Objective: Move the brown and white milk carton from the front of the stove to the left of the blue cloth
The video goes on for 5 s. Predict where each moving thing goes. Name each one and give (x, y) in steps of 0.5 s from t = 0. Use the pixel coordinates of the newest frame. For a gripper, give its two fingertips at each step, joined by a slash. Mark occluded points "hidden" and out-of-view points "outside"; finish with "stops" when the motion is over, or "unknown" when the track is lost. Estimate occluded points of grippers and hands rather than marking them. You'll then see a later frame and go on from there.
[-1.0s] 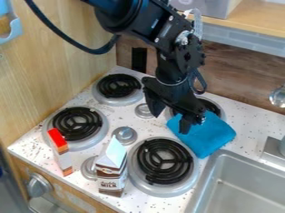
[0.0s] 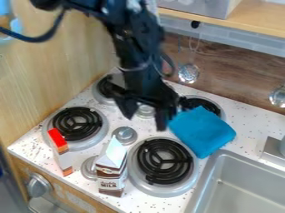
brown and white milk carton: (112, 169) (112, 169) (110, 169) (109, 172) (110, 173) (120, 150) (129, 126) (138, 110) (146, 100) (153, 111) (157, 112)
black robot gripper: (129, 119)/(162, 130) (92, 121)/(121, 131) (83, 144)/(110, 155) (96, 151)/(122, 163) (96, 160)/(122, 174) (104, 137)/(129, 149) (111, 114)/(135, 124) (121, 100)/(144, 109) (131, 92)/(154, 100) (139, 102)/(160, 107) (140, 101)/(164, 105)

